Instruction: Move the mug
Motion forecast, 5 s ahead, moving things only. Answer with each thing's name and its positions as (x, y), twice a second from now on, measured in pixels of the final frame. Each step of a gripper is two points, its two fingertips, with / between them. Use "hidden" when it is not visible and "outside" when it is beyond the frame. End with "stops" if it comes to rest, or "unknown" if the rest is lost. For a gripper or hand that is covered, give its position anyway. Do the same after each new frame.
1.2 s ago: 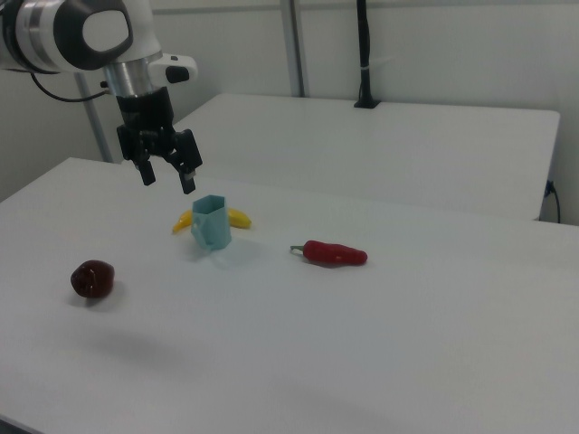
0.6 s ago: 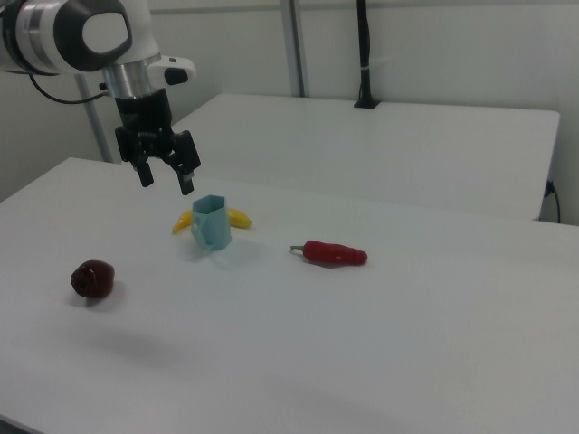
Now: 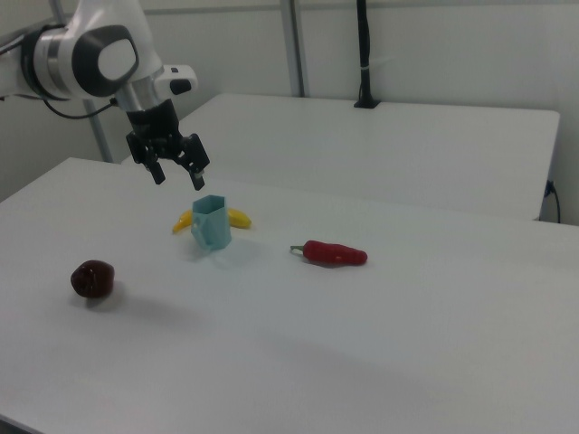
light blue hexagonal mug: (211, 223) (211, 223) (211, 223) (211, 223) (212, 222) (216, 216) (221, 210) (211, 225) (195, 255) (193, 267) (190, 280)
gripper: (199, 188)/(164, 183) (211, 214)/(177, 210) (216, 233)/(183, 229) (209, 238)/(184, 234) (210, 242)/(191, 239) (208, 240)/(200, 238) (218, 224)/(210, 222) (199, 243)/(191, 241) (175, 289)/(166, 286) (173, 293)/(164, 290) (175, 301)/(166, 298)

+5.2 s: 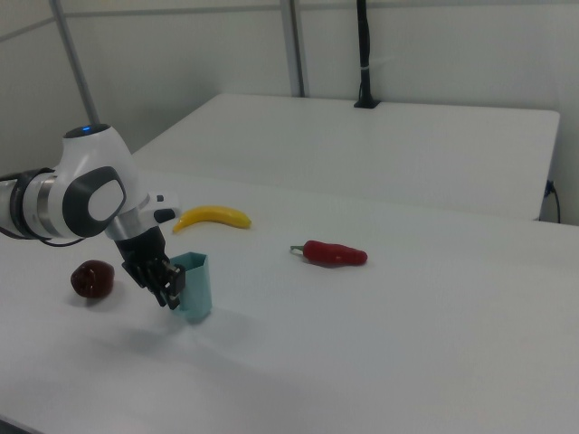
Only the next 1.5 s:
gripper: (176, 306)/(167, 303) (176, 309)/(164, 306) (179, 313)/(158, 308) (177, 298)/(144, 291)

